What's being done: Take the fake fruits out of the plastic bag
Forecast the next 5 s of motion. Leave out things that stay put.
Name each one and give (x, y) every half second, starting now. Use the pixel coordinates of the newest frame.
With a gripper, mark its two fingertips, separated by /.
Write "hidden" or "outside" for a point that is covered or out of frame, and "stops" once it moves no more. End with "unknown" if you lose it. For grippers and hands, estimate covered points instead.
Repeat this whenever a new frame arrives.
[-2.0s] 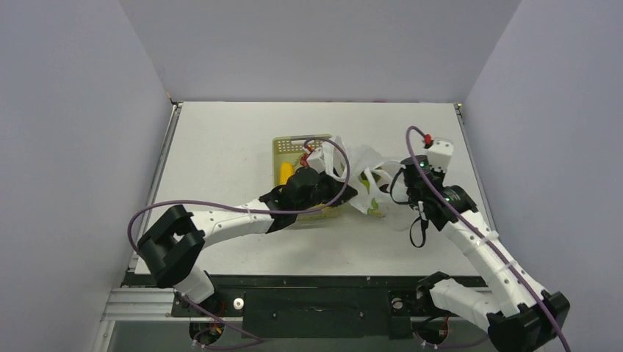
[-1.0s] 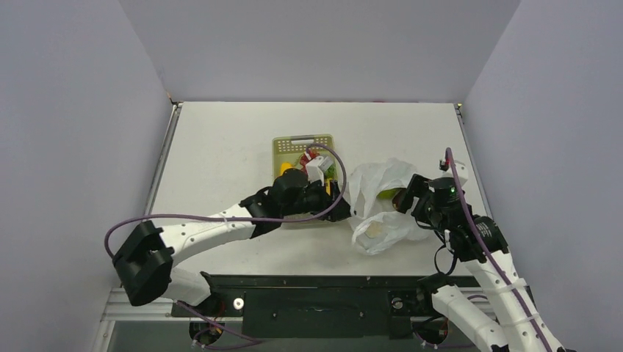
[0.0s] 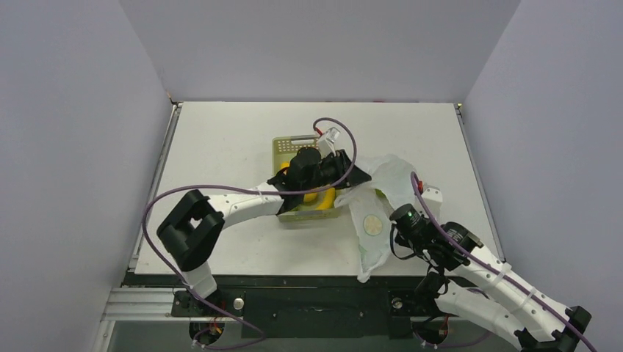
robot's left gripper: (367, 178)/(369, 177) (353, 144)/(357, 141) (341, 172)/(348, 175) (378, 215)/(384, 218) (378, 227)/(385, 229) (374, 228)/(381, 230) (369, 224)/(378, 226) (380, 219)/(386, 221) (383, 199)/(390, 201) (374, 205)/(391, 211) (384, 214)/(403, 222)
robot's right gripper: (400, 231)/(400, 231) (402, 235)/(402, 235) (397, 227)/(397, 227) (405, 224)/(405, 224) (409, 216)/(424, 224) (392, 212)/(418, 218) (403, 215)/(406, 215) (400, 195)/(400, 195) (391, 183)/(391, 183) (389, 182)/(389, 182) (394, 197)/(394, 197)

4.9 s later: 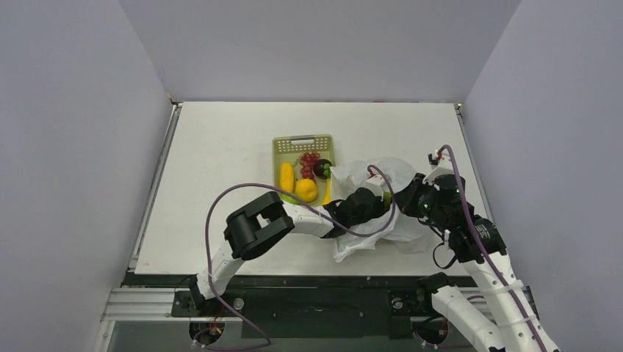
white plastic bag: (384, 207) (383, 210) (383, 215) (394, 222) (398, 221) (394, 220) (393, 220) (393, 220) (393, 220) (393, 220) (387, 222)
dark red fake apple: hidden hidden (384, 212) (377, 217) (360, 218) (309, 180) (293, 162) hidden hidden (289, 154) (288, 154)
robot's left gripper: (385, 213)/(403, 221) (382, 214)/(398, 221) (375, 211)/(391, 219) (367, 212)/(380, 221) (359, 227)/(364, 236) (304, 186)/(320, 191) (280, 167)/(298, 167) (284, 148)/(301, 150) (281, 151)/(300, 154) (278, 150)/(302, 154) (296, 172)/(316, 176)
robot's right gripper: (393, 196)/(393, 196) (399, 206)/(399, 206) (407, 225)/(407, 225) (426, 227)/(426, 227) (432, 226)/(432, 226) (436, 225)/(436, 225) (437, 225)/(437, 225) (437, 226)/(437, 226) (436, 226)/(436, 226) (436, 226)/(436, 226) (426, 227)/(426, 227)

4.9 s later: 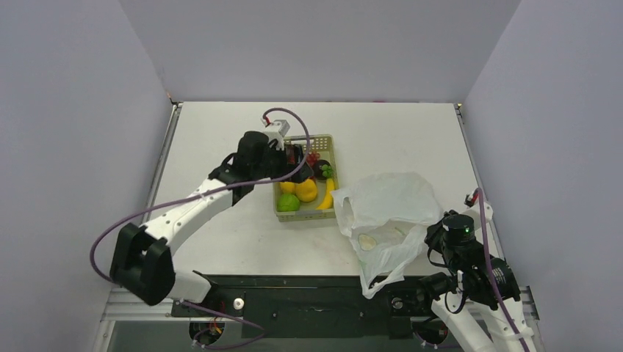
white plastic bag: (387, 222) (385, 223) (384, 224) (384, 223) (385, 214) (378, 214) (374, 219) (389, 227) (394, 223) (401, 220) (392, 220)
yellow-green fake pear: hidden hidden hidden hidden hidden hidden (372, 205) (398, 230) (407, 233) (403, 209) hidden
robot's left gripper: (291, 169)/(313, 172) (363, 238)/(368, 243) (382, 237)/(383, 238) (385, 218)/(394, 222) (375, 197)/(399, 204) (361, 187)/(387, 195) (361, 194)/(384, 205) (362, 211)/(381, 221) (379, 214)/(394, 221) (385, 197)/(410, 206) (394, 201)/(411, 209)
robot's right gripper: (428, 227)/(428, 227) (410, 230)/(410, 230) (410, 229)/(410, 229) (409, 228)/(409, 228) (410, 226)/(410, 226) (382, 204)/(382, 204) (386, 216)/(386, 216) (415, 244)/(415, 244) (417, 240)/(417, 240) (415, 234)/(415, 234) (414, 235)/(414, 235)

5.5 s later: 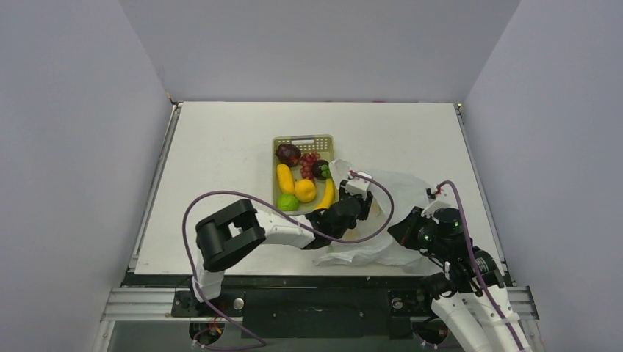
white plastic bag: (380, 219) (393, 219) (397, 220) (397, 229) (401, 231) (399, 230) (395, 222) (391, 218) (392, 213) stops
robot's left gripper: (359, 192)/(369, 197) (355, 198)/(373, 208) (385, 259)/(396, 272) (387, 264)/(399, 275) (372, 239)/(391, 257) (354, 203)/(374, 226) (365, 198)/(369, 205) (362, 185)/(362, 185) (361, 186)/(361, 186) (347, 166)/(350, 165) (353, 200)/(362, 212)
robot's right gripper: (388, 229)/(388, 229) (392, 230)/(392, 230) (435, 216)/(439, 219) (418, 228)/(442, 246) (418, 257)/(418, 257) (415, 247)/(415, 247) (415, 246)/(415, 246) (415, 232)/(415, 232) (426, 231)/(426, 231) stops

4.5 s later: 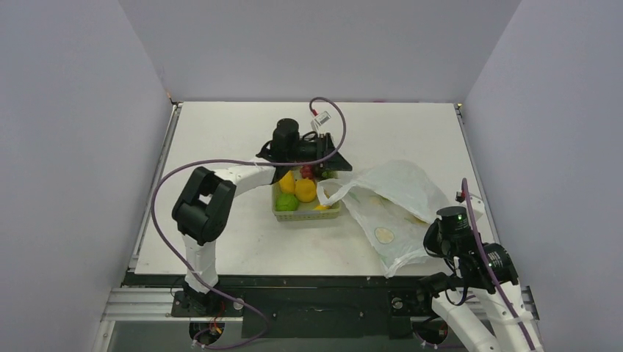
white plastic bag: (393, 210) (393, 211) (390, 211) (386, 210) (383, 217) stops
robot's left gripper: (349, 169)/(352, 168) (348, 190)/(358, 201) (367, 222)/(377, 229) (379, 210)/(394, 217) (371, 202)/(387, 210) (364, 207)/(381, 217) (361, 203)/(381, 213) (363, 191)/(388, 202) (367, 192)/(385, 200) (374, 199)/(375, 199) (368, 194)/(385, 203)
robot's right gripper: (427, 235)/(427, 235) (426, 234)/(426, 234) (422, 234)/(422, 234) (408, 230)/(408, 230) (380, 222)/(380, 222) (391, 248)/(391, 248) stops

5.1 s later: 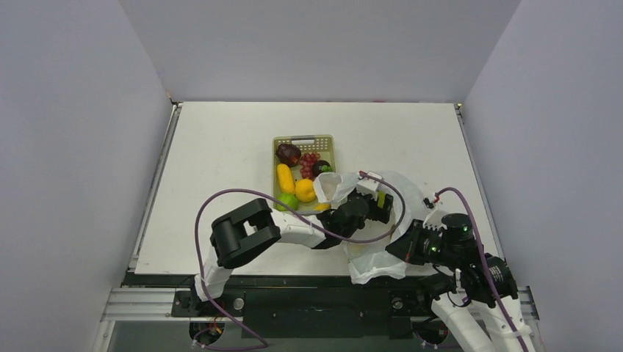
white plastic bag: (382, 221) (389, 226) (386, 226) (388, 222) (387, 220) (387, 220) (389, 221) (391, 221) (387, 214) (378, 205) (376, 214)
yellow-green fake pear: (382, 200) hidden (381, 197) (355, 197) (318, 199) (282, 178) (303, 194) (309, 200) (309, 200) (311, 199) hidden
round green fake lime: hidden (394, 237) (400, 226) (405, 221) (409, 219) (410, 219) (411, 220) (412, 221) (414, 223) hidden (375, 211)
robot's left gripper: (368, 189)/(391, 200) (375, 189)/(391, 195) (373, 187)/(390, 197) (374, 214)/(385, 224) (321, 196)/(338, 206) (271, 179)/(292, 179) (290, 181)/(308, 181) (299, 184)/(320, 183) (291, 174)/(317, 176) (309, 174)/(329, 186) (362, 210)/(377, 230)
robot's right gripper: (385, 247)/(385, 247) (382, 246)/(382, 246) (395, 249)/(395, 249) (402, 244)/(402, 244) (406, 243)/(406, 243) (409, 240)/(409, 240) (413, 238)/(413, 238) (414, 238)/(414, 238) (410, 236)/(410, 236) (383, 190)/(383, 190) (385, 236)/(385, 236)

